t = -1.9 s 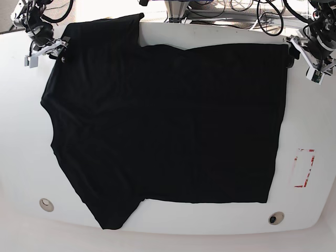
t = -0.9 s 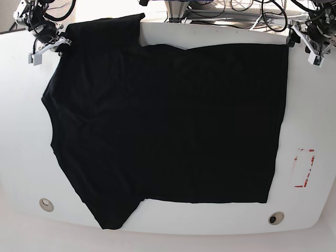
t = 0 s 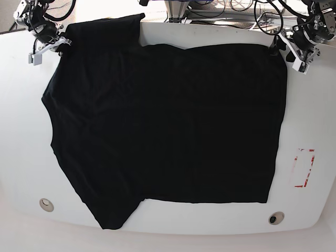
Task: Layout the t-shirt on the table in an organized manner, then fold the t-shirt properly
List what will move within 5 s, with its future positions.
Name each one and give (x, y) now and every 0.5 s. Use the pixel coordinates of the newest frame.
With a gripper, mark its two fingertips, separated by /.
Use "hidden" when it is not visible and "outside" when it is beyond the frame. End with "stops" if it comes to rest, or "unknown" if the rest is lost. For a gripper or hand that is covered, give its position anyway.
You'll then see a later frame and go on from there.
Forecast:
black t-shirt: (160, 119) (160, 119) (162, 116) (162, 117) (158, 125) (156, 131) stops
robot's left gripper: (285, 61)/(271, 55) (278, 58)/(277, 58) (288, 60)/(287, 60) (302, 88)/(301, 88) (303, 123)/(303, 123) (292, 134)/(292, 134) (287, 134)/(286, 134) (297, 135)/(277, 125) (306, 132)/(287, 121) (313, 130)/(293, 119) (310, 125)/(290, 113)
robot's right gripper: (69, 55)/(68, 54) (69, 55)/(68, 55) (77, 47)/(76, 47) (68, 57)/(67, 57) (60, 80)/(59, 80) (67, 97)/(66, 97) (68, 101)/(67, 101) (71, 101)/(55, 96) (76, 75)/(58, 72) (81, 66)/(65, 61) (87, 71)/(71, 66)

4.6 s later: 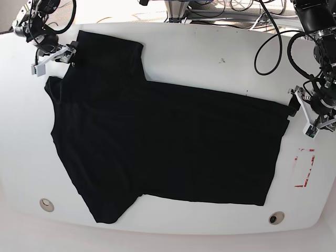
black t-shirt: (156, 132) (156, 132) (156, 132) (157, 135) (160, 142) stops
robot's left gripper: (311, 129)/(291, 117) (311, 124)/(291, 113) (311, 124)/(291, 113) (310, 122)/(290, 111) (310, 120)/(290, 109) (310, 117)/(291, 105) (309, 113)/(290, 101) (306, 110)/(287, 99) (306, 111)/(287, 99) (304, 113)/(285, 101) (300, 119)/(283, 110)
robot's right gripper: (80, 67)/(65, 62) (92, 72)/(76, 68) (92, 62)/(90, 61) (92, 80)/(92, 79) (92, 118)/(92, 118) (98, 145)/(98, 145) (103, 160)/(90, 151) (104, 143)/(88, 137) (105, 107)/(89, 102) (105, 116)/(88, 113) (67, 113)/(44, 112)

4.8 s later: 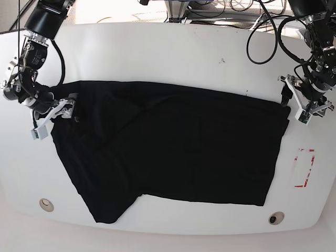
black t-shirt: (161, 144) (161, 144) (161, 144) (160, 143) (159, 143) (159, 143) (158, 143) (158, 142) (165, 127) (166, 106) (167, 98)
robot's left gripper: (300, 118)/(283, 109) (298, 118)/(281, 110) (297, 117)/(280, 109) (297, 118)/(280, 110) (312, 126)/(289, 119) (296, 123)/(275, 117) (284, 116)/(271, 112) (277, 112)/(273, 111) (283, 92)/(282, 92) (291, 71)/(289, 70) (290, 61)/(288, 61)
robot's right gripper: (83, 119)/(61, 119) (65, 107)/(41, 107) (64, 99)/(43, 96) (56, 97)/(54, 97) (56, 97)/(54, 97) (57, 97)/(55, 97) (57, 97)/(56, 97) (57, 94)/(56, 94) (58, 84)/(56, 84) (53, 57)/(52, 57) (55, 50)/(53, 50)

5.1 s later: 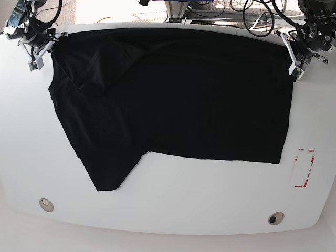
robot's left gripper: (289, 58)/(287, 57) (299, 65)/(280, 53) (315, 88)/(294, 77) (312, 138)/(289, 128) (299, 158)/(278, 152) (293, 160)/(273, 157) (295, 162)/(276, 161) (293, 165)/(274, 164) (287, 161)/(269, 158) (287, 166)/(268, 164) (289, 155)/(271, 157)
robot's right gripper: (55, 50)/(53, 50) (59, 48)/(40, 51) (48, 65)/(23, 69) (61, 116)/(36, 120) (79, 157)/(56, 159) (81, 160)/(62, 156) (84, 151)/(65, 147) (95, 151)/(77, 149) (91, 148)/(88, 148) stops

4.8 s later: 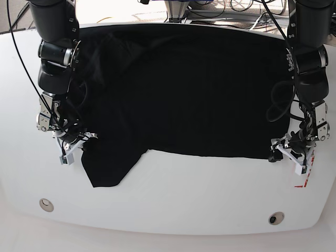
black t-shirt: (168, 94) (168, 94) (168, 94) (168, 94) (169, 97) (171, 100) (173, 89) (174, 83) (174, 81) stops
robot's left gripper: (290, 160)/(272, 162) (284, 156)/(266, 156) (272, 158)/(257, 158) (265, 157)/(263, 157) (271, 166)/(270, 166) (279, 162)/(278, 162) (283, 144)/(281, 143) (285, 121)/(284, 120) (300, 118)/(277, 110) (310, 130)/(287, 121) (311, 139)/(286, 130)
robot's right gripper: (90, 148)/(90, 148) (90, 148)/(90, 148) (90, 148)/(89, 148) (90, 148)/(89, 148) (84, 157)/(84, 157) (79, 152)/(78, 152) (71, 133)/(70, 133) (75, 109)/(73, 110) (84, 93)/(65, 101) (65, 122)/(42, 128) (92, 129)/(73, 129)

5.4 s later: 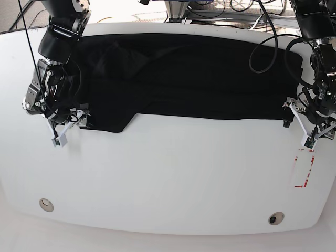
black t-shirt: (174, 79) (174, 79) (176, 78) (176, 80) (177, 78) (176, 79) (173, 84) stops
robot's right gripper: (92, 125)/(75, 124) (104, 119)/(86, 119) (111, 117)/(108, 117) (111, 125)/(110, 125) (118, 101)/(117, 101) (116, 112)/(114, 112) (108, 133)/(107, 133) (109, 138)/(89, 144) (112, 140)/(91, 143) (105, 145)/(86, 145) (114, 141)/(95, 142)

